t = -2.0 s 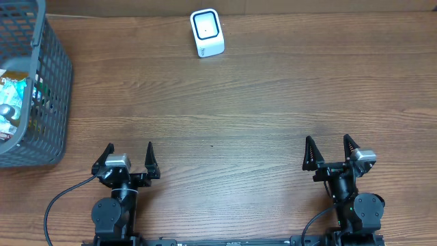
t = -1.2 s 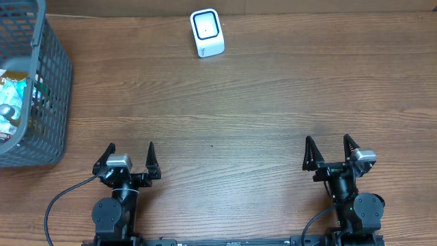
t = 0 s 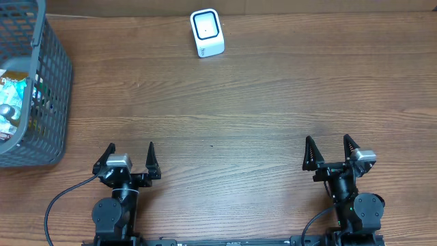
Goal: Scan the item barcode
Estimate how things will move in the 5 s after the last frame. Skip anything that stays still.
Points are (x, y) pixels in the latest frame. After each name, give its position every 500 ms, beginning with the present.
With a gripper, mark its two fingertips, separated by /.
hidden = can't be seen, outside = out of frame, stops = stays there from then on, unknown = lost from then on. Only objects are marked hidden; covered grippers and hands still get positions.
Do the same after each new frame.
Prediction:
robot's left gripper: (114, 145)/(151, 143) (114, 145)/(151, 143) (114, 145)/(151, 143) (114, 145)/(151, 143) (114, 145)/(151, 143) (114, 145)/(151, 143) (114, 145)/(151, 143) (114, 145)/(151, 143) (114, 145)/(151, 143) (115, 144)/(151, 143) (90, 135)/(139, 143)

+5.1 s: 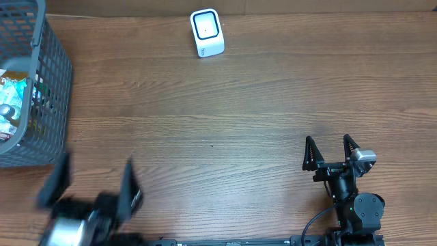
robot's left gripper: (65, 150)/(125, 160) outside outside outside (6, 31)/(65, 22) outside outside/(1, 92) outside/(5, 90) outside outside/(5, 86) outside/(26, 104)

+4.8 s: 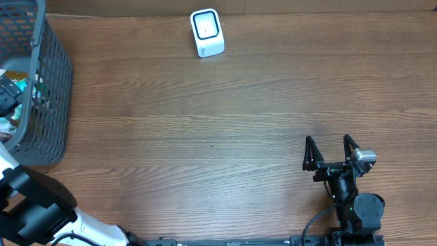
yellow bottle with silver cap: (18, 120) hidden hidden hidden hidden hidden hidden hidden hidden hidden (148, 95)
robot's left gripper: outside/(20, 99) (2, 131)/(31, 109) (2, 128)/(30, 108) (10, 125)/(31, 110) (12, 125)/(32, 110) (11, 121)/(27, 109) (9, 118)/(22, 108) outside outside (58, 74)/(74, 67) (131, 77)/(146, 75)

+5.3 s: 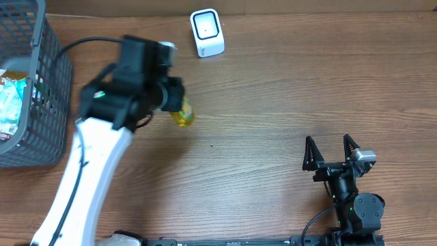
yellow bottle with silver cap: (179, 109) (206, 121) hidden hidden hidden (244, 111) stops
robot's left gripper: (169, 91)/(183, 92) (219, 102)/(232, 105) (235, 102)/(247, 103) (238, 102)/(252, 103) (234, 102)/(266, 108) (207, 43)/(250, 46) outside/(43, 6) outside/(3, 75) (9, 116)/(32, 88) (19, 109)/(44, 85) (31, 113)/(52, 92)

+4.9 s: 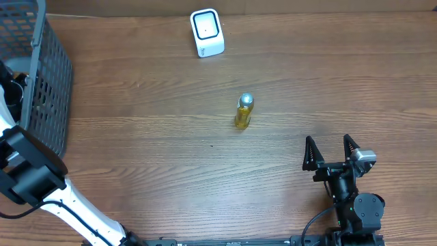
green and white container: hidden hidden hidden hidden hidden hidden (32, 45) (117, 75) (158, 93) hidden hidden
robot's left gripper: (28, 113)/(51, 91) (33, 113)/(53, 94) (31, 108)/(50, 91) (32, 107)/(49, 92) (25, 105)/(42, 90) outside (27, 64)/(53, 49) (113, 90)/(138, 84) (167, 120)/(190, 115) (188, 141)/(209, 136) (196, 141)/(216, 137)

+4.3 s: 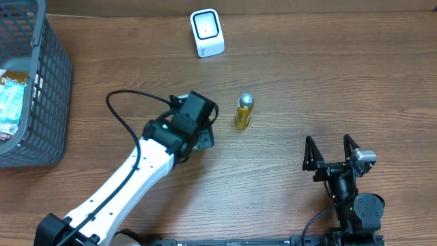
robot's left gripper: (183, 137)/(205, 132) (194, 141)/(214, 137) (192, 143)/(220, 136) (190, 135)/(223, 134) (189, 130)/(223, 136) (188, 131)/(221, 136) (190, 132)/(222, 136) (197, 138)/(224, 141) (201, 142)/(230, 141) (195, 105)/(229, 114) (135, 28)/(180, 37)

